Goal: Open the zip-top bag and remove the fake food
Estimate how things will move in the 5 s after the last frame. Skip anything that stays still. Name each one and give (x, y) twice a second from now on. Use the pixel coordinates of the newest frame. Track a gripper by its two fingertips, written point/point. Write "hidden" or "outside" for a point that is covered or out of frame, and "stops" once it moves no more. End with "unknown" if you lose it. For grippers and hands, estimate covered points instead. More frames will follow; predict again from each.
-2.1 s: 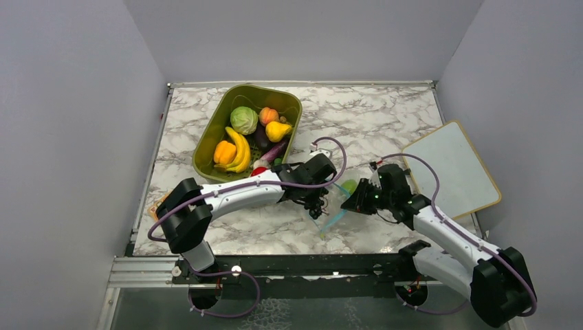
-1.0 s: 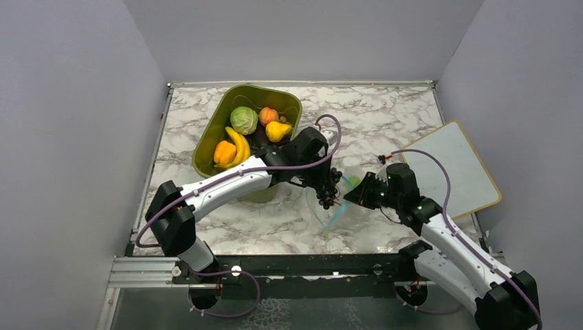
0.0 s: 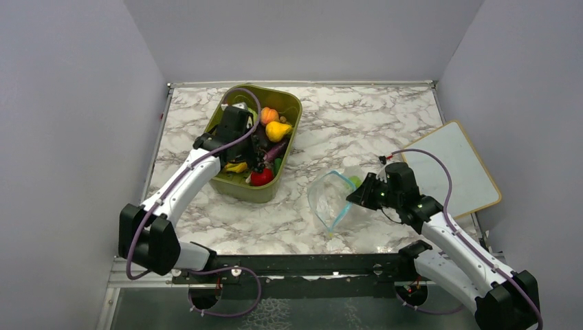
clear zip-top bag with blue seal: (338, 199) (339, 197) (341, 195) (345, 197) (347, 210) (343, 215) (343, 215) (342, 215) (338, 210) stops
dark grape bunch: (256, 161) (249, 169) (248, 170) hidden (248, 170) stops
small round green fruit: (354, 184) (355, 183) (355, 182) hidden (368, 214) (364, 229) (365, 227) (364, 227) (362, 215) (360, 210) (355, 205)
robot's left gripper: (250, 153)/(255, 152) (234, 153)/(260, 147) (296, 163)/(314, 166) (332, 181)/(342, 183) (328, 193)/(338, 194) (327, 198)/(340, 198) (323, 202)/(336, 203) (323, 203)/(336, 203) (321, 204)/(337, 204) (320, 205)/(337, 204) (326, 204)/(342, 204)
robot's right gripper: (348, 198)/(350, 198) (348, 194)/(350, 195) (347, 186)/(349, 187) (346, 183)/(348, 183) (344, 183)/(346, 182) (363, 174)/(370, 176) (384, 211)/(393, 217) (370, 231)/(377, 237) (350, 216)/(356, 221) (371, 205)/(381, 213) (362, 203)/(370, 209)

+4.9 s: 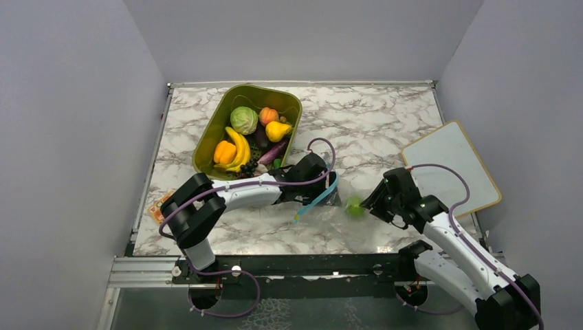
small round green fruit: (355, 206) (352, 201) (357, 199) (355, 197) (353, 194) (352, 191) (347, 193) (337, 203) (330, 211) stops
robot's left gripper: (325, 205)/(341, 205) (326, 202)/(339, 201) (328, 197)/(339, 197) (329, 196)/(342, 195) (327, 197)/(344, 195) (327, 197)/(346, 194) (327, 197)/(347, 194) (329, 195)/(349, 191) (322, 197)/(343, 197) (321, 201)/(341, 206) (318, 202)/(339, 211)
robot's right gripper: (363, 204)/(371, 211) (365, 205)/(372, 210) (371, 204)/(377, 209) (368, 205)/(374, 209) (367, 200)/(373, 204) (364, 195)/(370, 198) (363, 182)/(369, 185) (354, 194)/(360, 197) (359, 186)/(365, 189) (352, 218)/(357, 220) (348, 221)/(352, 224)

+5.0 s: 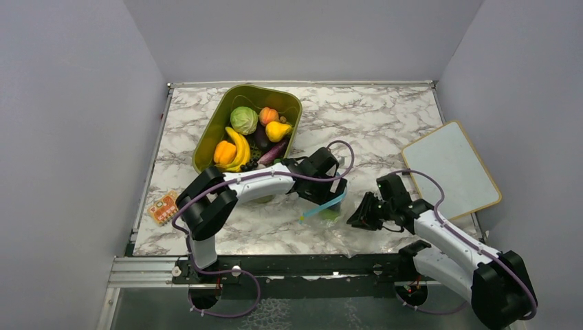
clear zip-top bag with blue seal: (338, 217) (337, 219) (337, 220) (337, 217) (337, 214) (337, 212) (338, 207) (341, 204) stops
small round green fruit: (332, 211) (331, 211) (331, 208) (330, 204) (330, 200) (325, 199) (322, 196) (323, 192) hidden hidden hidden
robot's left gripper: (318, 203)/(339, 211) (322, 211)/(337, 219) (320, 210)/(334, 218) (319, 203)/(338, 213) (325, 200)/(337, 205) (322, 197)/(335, 203) (318, 191)/(332, 196) (316, 188)/(330, 193) (316, 185)/(330, 189) (280, 147)/(296, 147) (250, 162)/(265, 159)
robot's right gripper: (348, 221)/(352, 224) (347, 222)/(351, 225) (348, 224)/(351, 227) (348, 223)/(352, 226) (349, 223)/(353, 225) (353, 218)/(358, 221) (362, 201)/(368, 204) (352, 183)/(361, 184) (342, 193)/(347, 193) (346, 197)/(350, 198) (346, 199)/(351, 200)

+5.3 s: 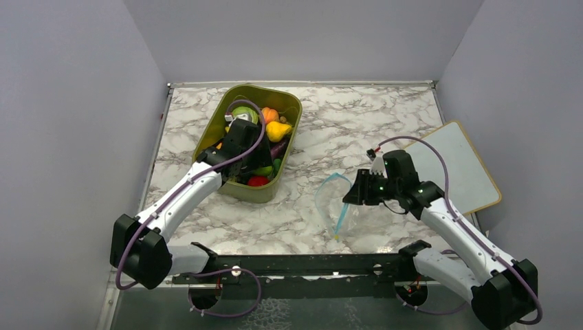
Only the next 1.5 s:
small round green fruit: (264, 168) (273, 158) stops
robot's left gripper: (247, 163)/(270, 158) (236, 148)/(263, 140) (199, 127)/(231, 116) (192, 128)/(225, 118)
robot's right gripper: (344, 199)/(351, 199) (351, 170)/(361, 166) (379, 133)/(409, 127) (384, 123)/(417, 114)

